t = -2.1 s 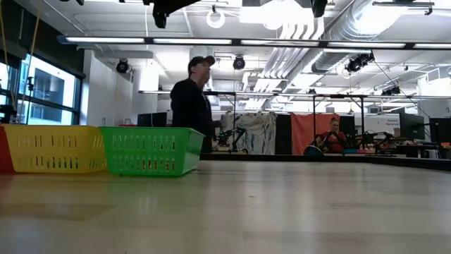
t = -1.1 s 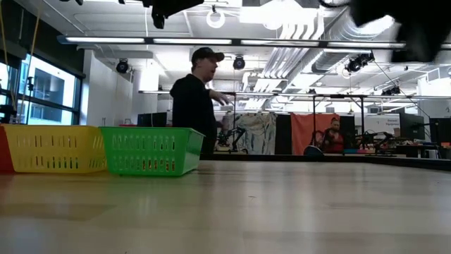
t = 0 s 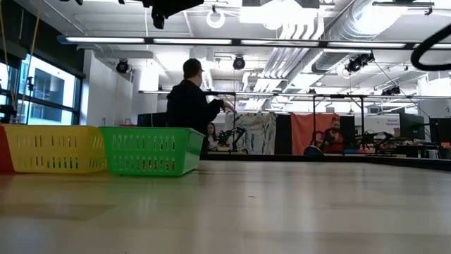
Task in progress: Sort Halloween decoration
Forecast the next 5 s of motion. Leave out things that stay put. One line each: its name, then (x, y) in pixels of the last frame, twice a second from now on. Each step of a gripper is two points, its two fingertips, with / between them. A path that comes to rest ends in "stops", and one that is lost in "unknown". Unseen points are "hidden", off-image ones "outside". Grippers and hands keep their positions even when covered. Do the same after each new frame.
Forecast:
robot's left gripper: outside (203, 2)/outside outside outside outside outside outside outside outside stops
robot's right gripper: outside outside outside (371, 96)/(371, 98) outside outside outside outside (146, 48)/(146, 49) (49, 66)/(50, 68) (33, 101)/(35, 103)

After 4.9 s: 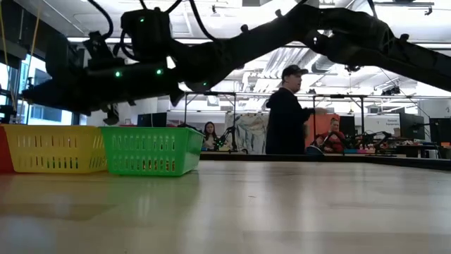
robot's left gripper: outside outside outside outside outside outside outside outside (212, 18)/(214, 7) (217, 18)/(219, 5) (217, 18)/(219, 5)
robot's right gripper: (28, 94)/(30, 95) (30, 105)/(39, 110) (21, 83)/(40, 101) (65, 57)/(69, 72) (114, 102)/(114, 102) (175, 108)/(175, 108) (240, 100)/(240, 100) (297, 58)/(297, 58) outside outside (285, 21)/(285, 23)

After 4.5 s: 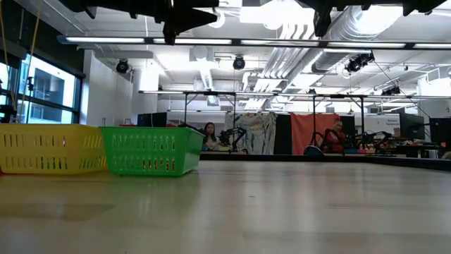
robot's left gripper: (217, 18)/(219, 5) (217, 18)/(219, 5) (217, 19)/(219, 6) (217, 19)/(219, 6) (217, 19)/(219, 6) (217, 19)/(219, 6) (217, 19)/(219, 6) (213, 1)/outside outside outside outside
robot's right gripper: outside (285, 21)/(285, 23) outside outside outside outside outside outside (315, 80)/(315, 81) outside outside

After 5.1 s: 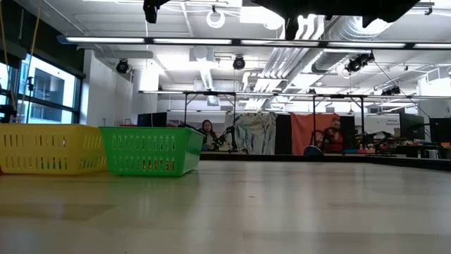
robot's right gripper: outside (243, 2)/(243, 4) (156, 31)/(156, 32) (66, 60)/(67, 61) (47, 94)/(48, 95) (49, 110)/(50, 111) (51, 109)/(54, 111) (47, 104)/(61, 115) (57, 82)/(64, 95) (68, 61)/(68, 61) (115, 74)/(115, 74)

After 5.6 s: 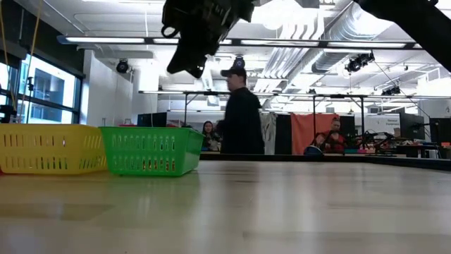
robot's left gripper: outside outside outside outside outside outside outside outside outside outside (192, 1)/(192, 1)
robot's right gripper: (169, 71)/(169, 71) (201, 49)/(201, 49) (248, 58)/(248, 58) (282, 32)/(282, 32) (265, 2)/(265, 2) (265, 2)/(265, 2) (265, 1)/(265, 1) outside (372, 17)/(371, 46) outside outside

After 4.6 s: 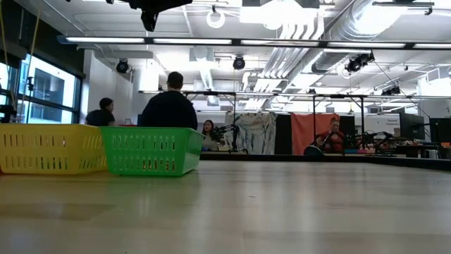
robot's left gripper: outside (192, 1)/(192, 1) (192, 2)/(192, 2) (192, 2)/(192, 2) (192, 2)/(192, 2) (191, 5)/(191, 5) outside outside outside outside outside
robot's right gripper: outside outside outside outside outside outside (436, 55)/(437, 58) outside outside outside outside

